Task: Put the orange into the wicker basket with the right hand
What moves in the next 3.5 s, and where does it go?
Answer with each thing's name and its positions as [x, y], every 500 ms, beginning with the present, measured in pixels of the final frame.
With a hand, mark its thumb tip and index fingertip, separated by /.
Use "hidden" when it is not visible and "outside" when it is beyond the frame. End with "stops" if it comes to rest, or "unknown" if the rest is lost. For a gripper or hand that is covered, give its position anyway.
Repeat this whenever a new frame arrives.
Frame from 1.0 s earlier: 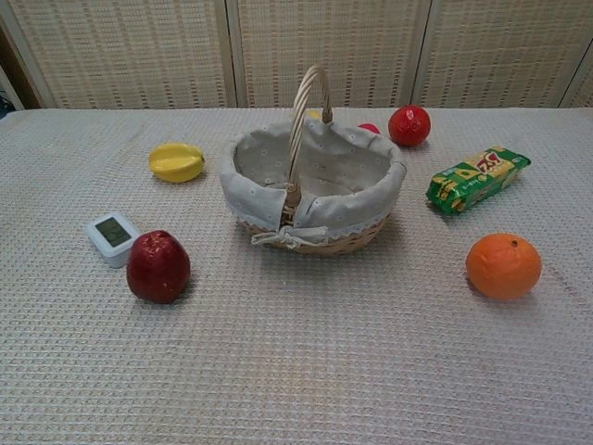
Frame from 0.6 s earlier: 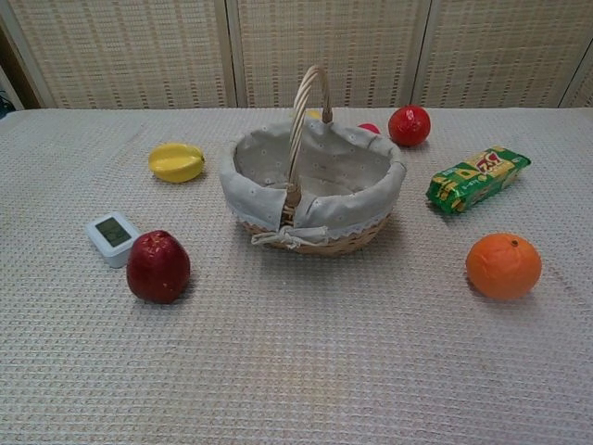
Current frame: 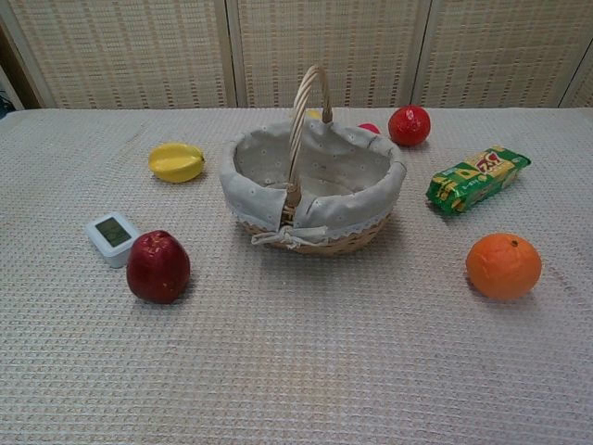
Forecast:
orange: [503, 266] [503, 266] [501, 269] [462, 187] [401, 127] [355, 139] [349, 194] [349, 194]
right robot hand: outside [498, 309]/[481, 214] [489, 300]/[470, 212] [447, 220]/[439, 138] [383, 159]/[381, 92] [341, 172]/[338, 96] [355, 161]/[354, 63] [541, 202]/[498, 82]

